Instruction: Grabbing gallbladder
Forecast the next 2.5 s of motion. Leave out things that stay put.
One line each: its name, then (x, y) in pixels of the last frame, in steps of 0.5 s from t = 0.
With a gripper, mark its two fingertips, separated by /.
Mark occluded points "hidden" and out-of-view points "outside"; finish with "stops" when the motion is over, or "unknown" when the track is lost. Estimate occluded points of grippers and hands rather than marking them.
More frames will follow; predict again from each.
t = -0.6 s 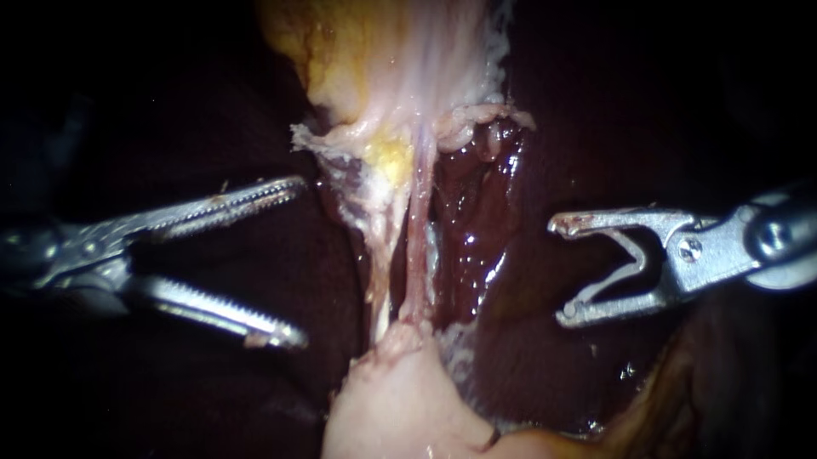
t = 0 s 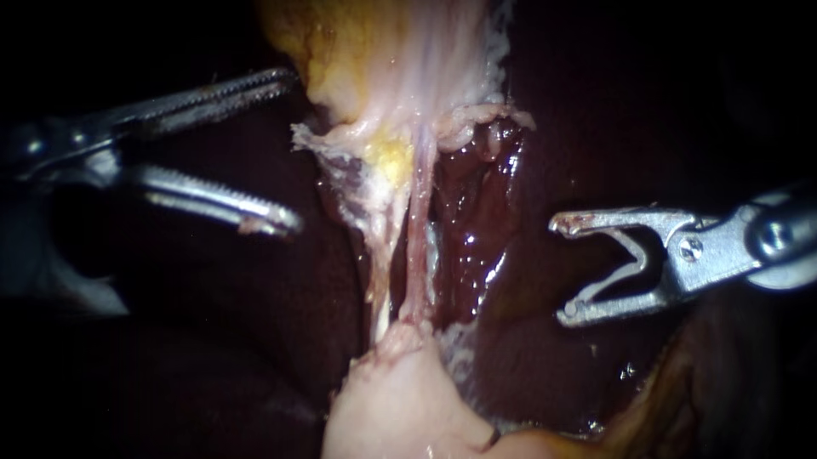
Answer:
left gripper: (295, 78)/(299, 226) (320, 111)/(339, 242) (345, 130)/(367, 229) (366, 146)/(383, 205) (357, 157)/(359, 167) (315, 145)/(315, 158)

